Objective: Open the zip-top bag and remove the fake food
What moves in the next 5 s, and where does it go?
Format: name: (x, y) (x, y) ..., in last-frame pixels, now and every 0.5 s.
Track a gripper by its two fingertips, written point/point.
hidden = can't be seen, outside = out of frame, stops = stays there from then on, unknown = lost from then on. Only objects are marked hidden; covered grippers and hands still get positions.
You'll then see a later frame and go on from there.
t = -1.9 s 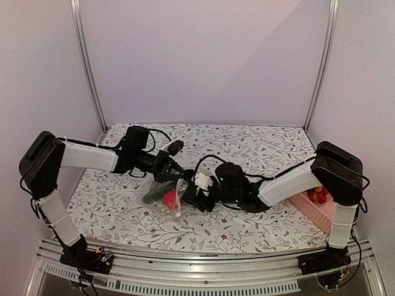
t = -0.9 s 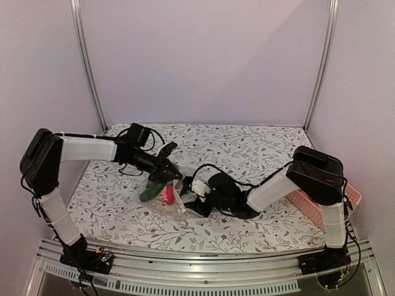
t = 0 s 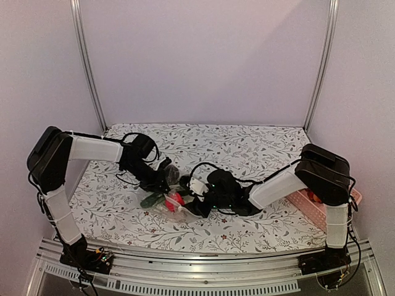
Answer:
clear zip-top bag: (170, 195) (170, 195) (172, 196) (177, 197) (184, 195) (184, 195) (185, 195) (185, 196) (187, 196) (184, 193) (180, 190)
red toy tomato: (174, 202) (175, 203) (180, 200) (197, 182) (242, 163) (282, 170) (297, 181) (295, 183) (295, 183) hidden hidden
green toy pepper: (186, 187) (189, 185) (192, 183) (194, 183) (197, 183) (198, 183) (198, 183) (199, 184) (200, 185) stops
purple toy eggplant: (169, 177) (170, 176) (171, 175) (175, 176) (180, 175) (182, 175) (182, 175) (182, 175) (182, 175) (179, 174) (177, 173)
green toy cucumber: (158, 197) (160, 196) (162, 196) (164, 196) (169, 194) (170, 194) (170, 194) (171, 194) (171, 193) (171, 191) (171, 189)
robot's left gripper: (169, 192)/(169, 192) (175, 196)/(175, 196) (177, 196)/(177, 196) (178, 196)/(178, 196) (185, 193)/(185, 193) (185, 193)/(185, 193) (186, 193)/(186, 193) (186, 193)/(186, 193) (188, 191)/(188, 191) (194, 181)/(194, 181) (190, 172)/(191, 172)
robot's right gripper: (182, 208)/(189, 195) (174, 212)/(180, 197) (177, 212)/(182, 199) (183, 188)/(191, 175) (237, 161)/(249, 155) (284, 168)/(296, 168) (292, 175)/(305, 178) (281, 166)/(294, 167) (228, 179)/(236, 172) (200, 194)/(204, 187) (200, 193)/(208, 186)

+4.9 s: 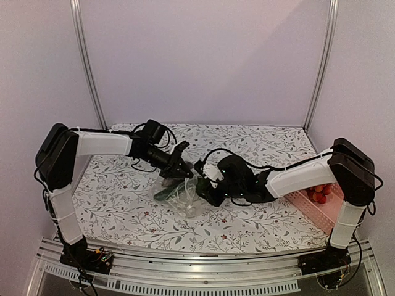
clear zip-top bag: (179, 191) (181, 188) (182, 187) (185, 188) (189, 188) (194, 189) stops
green toy pepper: (202, 186) (200, 179) (200, 178) (204, 178) (206, 179) (209, 180) (218, 178) (233, 174) (275, 163) (301, 172) (308, 195)
purple toy eggplant: (177, 173) (177, 171) (177, 170) (184, 172) (189, 175) (193, 179) stops
green toy cucumber: (171, 190) (170, 186) (171, 186) (175, 191) (182, 196) (192, 207) (191, 206) stops
robot's left gripper: (192, 176)/(192, 176) (180, 164)/(186, 161) (161, 158)/(168, 154) (178, 168)/(183, 165) (181, 170)/(181, 170) (184, 179)/(184, 179) (179, 178)/(179, 178) (178, 177)/(178, 177) stops
robot's right gripper: (199, 193)/(206, 186) (202, 189)/(212, 182) (202, 190)/(215, 183) (204, 189)/(217, 183) (205, 187)/(220, 181) (205, 178)/(219, 174) (213, 184)/(225, 179) (218, 175)/(230, 169) (266, 160)/(278, 161) (293, 168)/(306, 172) (295, 174)/(313, 181)

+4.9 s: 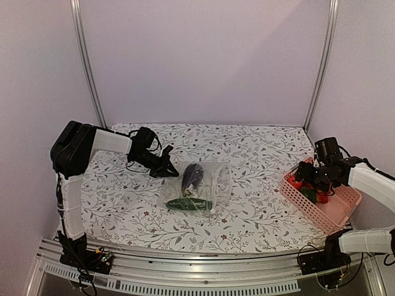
clear zip-top bag: (196, 188) (196, 188) (196, 188) (196, 187) (198, 186) (200, 186) (199, 187) (193, 182) stops
purple toy eggplant: (192, 179) (192, 179) (192, 179) (194, 179) (195, 178) (199, 177) (205, 177) (218, 173) (248, 169) (291, 162) (319, 170)
green toy cucumber: (189, 204) (189, 204) (189, 205) (193, 204) (199, 202) (202, 202) (200, 204) (191, 198) (188, 194) stops
robot's left gripper: (177, 175)/(177, 175) (178, 175)/(178, 175) (177, 177)/(177, 177) (179, 176)/(179, 176) (184, 178)/(184, 178) (190, 178)/(190, 178) (182, 178)/(182, 178) (173, 171)/(173, 171) stops
robot's right gripper: (296, 175)/(315, 182) (272, 164)/(285, 166) (230, 169)/(240, 173) (209, 171)/(217, 176) (197, 174)/(206, 181) (195, 176)/(204, 182) (202, 177)/(210, 182) (217, 171)/(224, 176) (250, 162)/(257, 166) (293, 158)/(302, 162) (318, 164)/(328, 172)

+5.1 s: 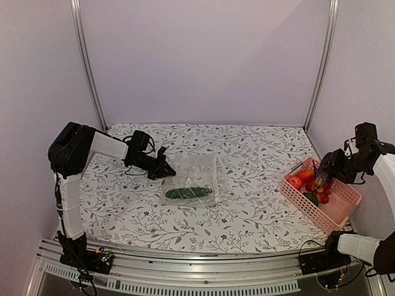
clear zip-top bag: (193, 181) (192, 181) (192, 180) (192, 180) (191, 181) (189, 182) (182, 185) (181, 184) (180, 183) (178, 182) (177, 187)
purple toy eggplant: (325, 171) (337, 187) (335, 207) stops
green toy cucumber: (189, 193) (189, 193) (188, 192) (188, 192) (188, 193) (188, 193) (180, 194) (180, 193) (182, 190) (184, 187) (186, 191)
robot's left gripper: (175, 174)/(175, 174) (174, 173)/(174, 173) (173, 173)/(173, 173) (173, 173)/(173, 173) (174, 170)/(174, 170) (175, 170)/(175, 170) (176, 170)/(176, 170) (176, 169)/(176, 169) (173, 169)/(173, 169) (167, 167)/(171, 162) (153, 189)/(160, 184)
robot's right gripper: (324, 166)/(334, 175) (335, 176)/(350, 190) (319, 158)/(332, 172) (271, 155)/(279, 159) (232, 168)/(238, 164) (209, 187)/(213, 180) (190, 200)/(195, 190) (196, 202)/(198, 197) (206, 198)/(208, 194) (203, 196)/(205, 192) (201, 201)/(203, 198)

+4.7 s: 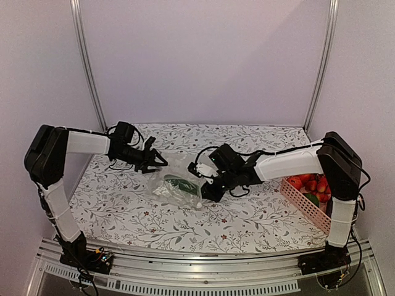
clear zip-top bag: (177, 181) (177, 187) (178, 189) (178, 189) (178, 189) (178, 189) (179, 185) (182, 180) (184, 178) stops
green toy cucumber: (185, 186) (186, 191) (187, 192) (188, 192) (188, 190) (188, 189) (200, 189) (234, 178) (270, 171) (295, 174) (304, 173)
robot's left gripper: (161, 169)/(167, 165) (154, 189)/(160, 185) (161, 188)/(161, 188) (161, 188)/(161, 188) (162, 187)/(162, 187) (162, 187)/(162, 187) (160, 181)/(160, 181) (161, 179)/(161, 179) (163, 178)/(163, 178) stops
robot's right gripper: (200, 196)/(202, 193) (201, 201)/(203, 198) (202, 207)/(208, 199) (206, 203)/(210, 197) (201, 196)/(204, 191) (201, 198)/(204, 194) (214, 198)/(217, 194) (245, 194)/(248, 191) (280, 177)/(285, 177) (299, 188)/(304, 191) (300, 176)/(304, 179)

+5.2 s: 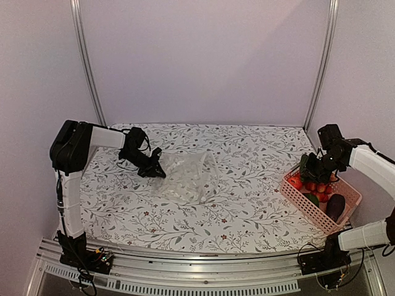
green toy cucumber: (305, 171) (307, 173) (306, 181) stops
robot's left gripper: (165, 176)/(165, 176) (165, 176)/(165, 176) (165, 176)/(165, 176) (162, 177)/(163, 176) (159, 172)/(165, 168) (157, 176)/(164, 173) (153, 181)/(160, 177) (155, 195)/(155, 195) (153, 199)/(156, 197) (141, 166)/(158, 161) (131, 124)/(150, 118)
robot's right gripper: (302, 175)/(306, 178) (303, 181)/(307, 184) (298, 181)/(312, 191) (287, 154)/(301, 164) (229, 135)/(242, 144) (203, 155)/(214, 163) (209, 173)/(209, 173) (213, 183)/(213, 183) (212, 180)/(217, 182) (217, 154)/(233, 158) (242, 132)/(258, 134)

